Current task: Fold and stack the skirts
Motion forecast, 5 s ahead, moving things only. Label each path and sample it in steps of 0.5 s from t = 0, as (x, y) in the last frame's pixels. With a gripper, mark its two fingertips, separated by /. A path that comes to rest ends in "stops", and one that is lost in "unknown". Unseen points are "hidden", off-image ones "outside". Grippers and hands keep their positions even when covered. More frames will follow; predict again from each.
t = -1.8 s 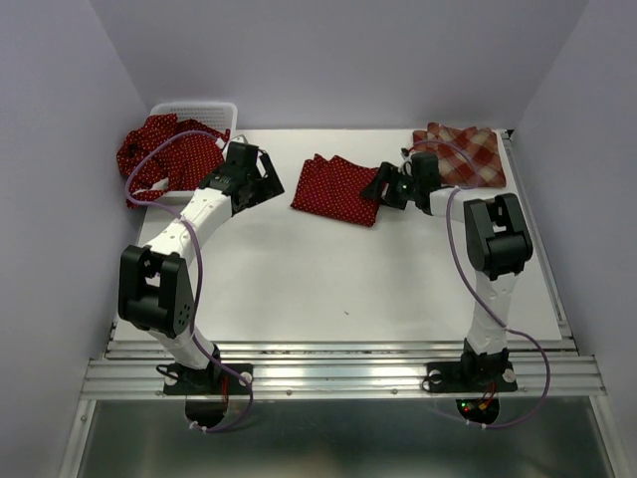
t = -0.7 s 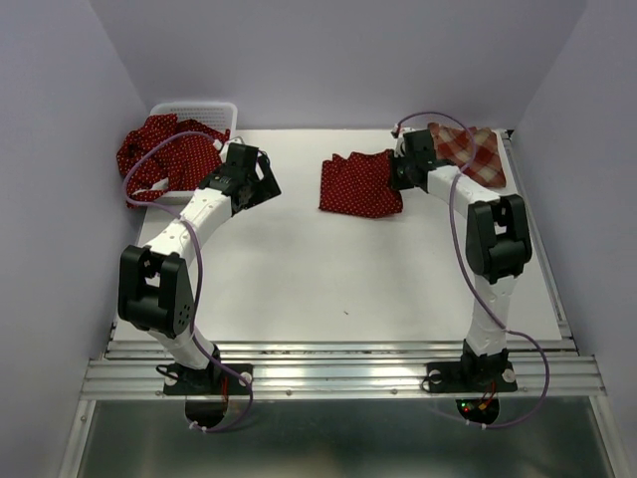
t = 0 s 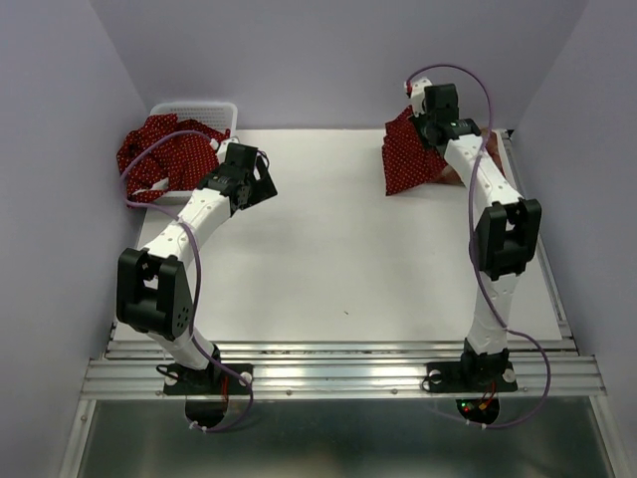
red polka-dot ruffled skirt: (413, 154) (429, 146) (442, 141) (451, 143) (455, 147) (456, 149) stops
robot's right gripper: (432, 137)/(435, 136) (457, 127)/(460, 126) (467, 114)/(470, 113) (483, 129)/(485, 128) (487, 140)/(490, 139) (490, 145)/(492, 145) (482, 149)/(509, 147) (479, 137)/(511, 139) (465, 141)/(495, 145) (465, 148)/(494, 153) (460, 141)/(488, 146)

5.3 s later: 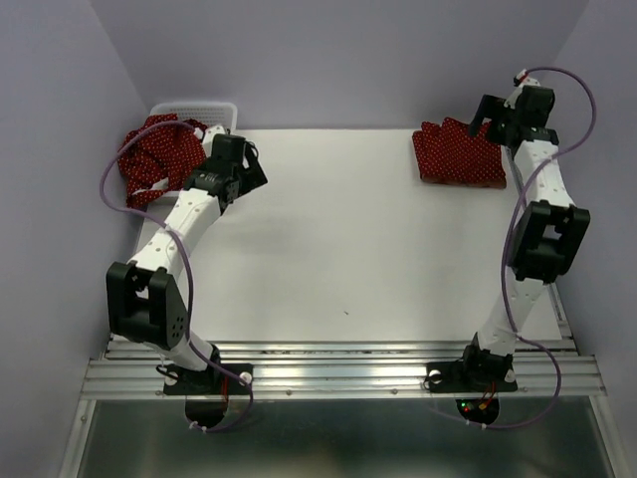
red polka-dot A-line skirt: (170, 157) (170, 157) (170, 157) (170, 157) (170, 157) (172, 148) (188, 125) (270, 119) (377, 164) (382, 166) (359, 173)
robot's left gripper: (226, 192)/(256, 178) (151, 147)/(178, 128) (163, 165)/(189, 156) (164, 160)/(188, 150) (176, 159)/(176, 159) (159, 104)/(159, 104) (183, 41)/(183, 41) outside (419, 37)/(419, 37) (298, 111)/(323, 102) (284, 142)/(313, 135)
robot's right gripper: (468, 128)/(498, 135) (443, 149)/(473, 155) (436, 159)/(465, 165) (436, 163)/(465, 168) (439, 163)/(468, 169) (442, 173)/(473, 179) (445, 165)/(477, 171) (441, 164)/(471, 170) (466, 162)/(499, 174) (455, 171)/(487, 182) (436, 178)/(465, 188)

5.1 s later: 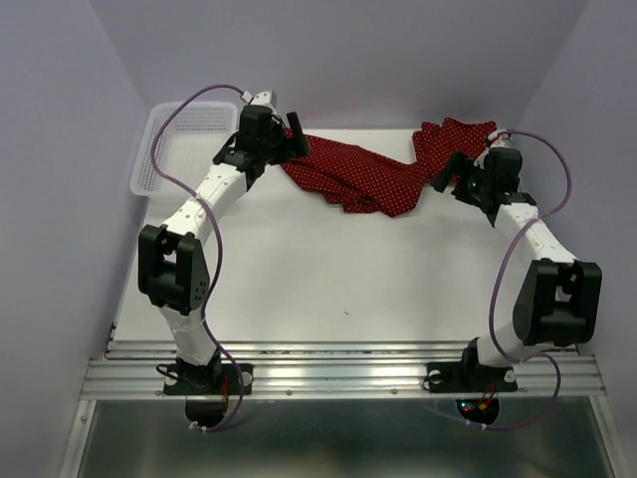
red polka-dot A-line skirt: (354, 174) (354, 174) (354, 174) (358, 172) (354, 175) (350, 187) (348, 201) (348, 201) (347, 199) (346, 193) (338, 191)
robot's left gripper: (279, 154)/(308, 147) (279, 186)/(304, 176) (286, 177)/(306, 167) (287, 164)/(287, 164) (225, 110)/(225, 110) (252, 137)/(260, 136) (263, 184)/(292, 177) (252, 231)/(280, 221) (273, 235)/(288, 228) (286, 226)/(286, 226) (265, 135)/(265, 135)
robot's right gripper: (431, 181)/(459, 192) (406, 182)/(430, 192) (402, 185)/(420, 194) (413, 170)/(413, 170) (479, 112)/(479, 112) (456, 131)/(457, 131) (420, 178)/(451, 186) (399, 228)/(427, 237) (386, 248)/(409, 256) (387, 246)/(387, 246) (418, 154)/(418, 154)

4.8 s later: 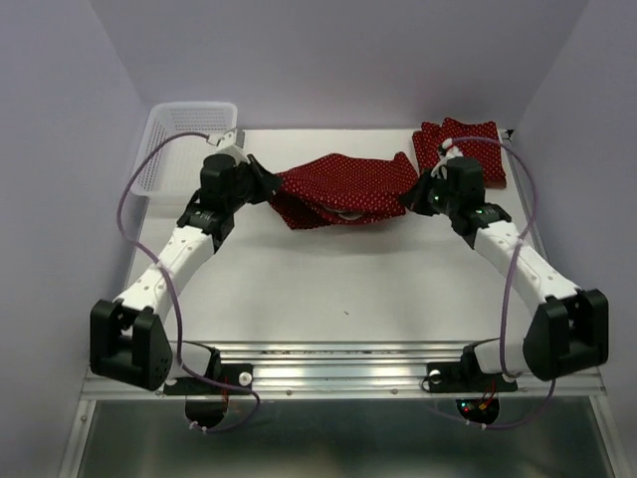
red polka-dot A-line skirt: (344, 190) (328, 193) (337, 123) (334, 159) (334, 201) (334, 215) (338, 229) (342, 239) stops
robot's left gripper: (281, 178)/(281, 178) (252, 99)/(252, 99) (265, 66)/(265, 66) (268, 172)/(268, 172) (261, 250)/(288, 239) (276, 228)/(302, 219) (286, 254)/(312, 245) (283, 269)/(311, 258) (207, 206)/(233, 184) (190, 227)/(216, 202) (195, 230)/(221, 207)
robot's right gripper: (399, 198)/(399, 198) (427, 123)/(427, 123) (416, 86)/(416, 86) (405, 186)/(405, 186) (405, 240)/(433, 248) (367, 235)/(393, 239) (371, 251)/(397, 257) (387, 264)/(416, 271) (300, 264)/(331, 248) (269, 309)/(294, 286) (286, 301)/(288, 300)

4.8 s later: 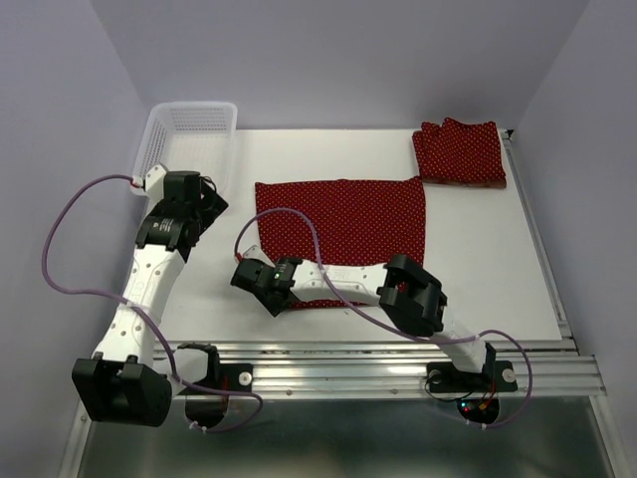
red polka-dot A-line skirt: (342, 241) (347, 246) (348, 247) (348, 248) (348, 248) (347, 244) (345, 238) (349, 231) (355, 229) (360, 235) (364, 239)
robot's left gripper: (191, 229)/(216, 204) (213, 234)/(239, 213) (232, 235)/(257, 218) (240, 216)/(259, 204) (254, 211)/(254, 211) (246, 190)/(246, 190) (260, 150)/(260, 150) (316, 136)/(316, 136) (350, 135)/(350, 135) (369, 156)/(369, 156) (377, 159)/(377, 159)
robot's right gripper: (279, 303)/(290, 293) (300, 315)/(302, 313) (300, 321)/(301, 320) (300, 321)/(302, 320) (302, 321)/(303, 320) (299, 315)/(300, 315) (321, 285)/(322, 285) (354, 272)/(354, 272) (378, 271)/(379, 272) (387, 280)/(388, 280) (395, 286)/(395, 286)

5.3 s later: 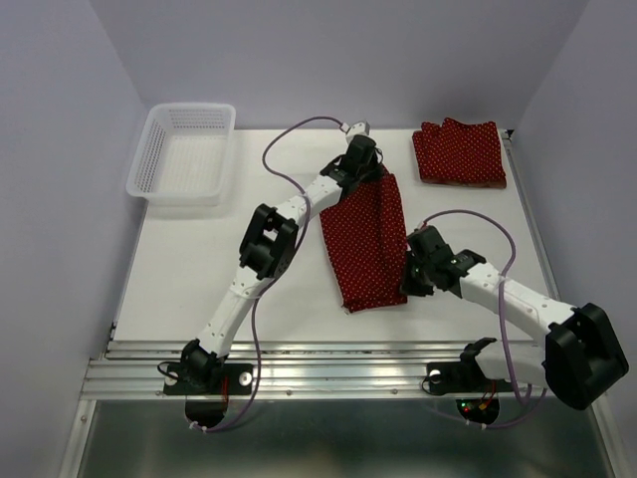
red polka-dot A-line skirt: (365, 240) (365, 241) (365, 241) (365, 241) (365, 241) (365, 241) (365, 241) (365, 239) (367, 222) (362, 203) (358, 191)
robot's left gripper: (380, 169)/(380, 169) (378, 176)/(391, 173) (375, 163)/(402, 158) (328, 152)/(360, 145) (283, 197)/(314, 186) (267, 195)/(297, 182) (246, 188)/(276, 173) (246, 187)/(275, 172) (246, 189)/(275, 174) (244, 182)/(272, 168) (247, 186)/(276, 172)
robot's right gripper: (397, 292)/(398, 292) (397, 293)/(409, 297) (392, 264)/(424, 273) (362, 251)/(392, 252) (373, 247)/(403, 249) (370, 246)/(398, 247) (354, 323)/(381, 321) (354, 310)/(383, 310) (379, 275)/(407, 282) (399, 238)/(420, 250) (407, 202)/(427, 215)

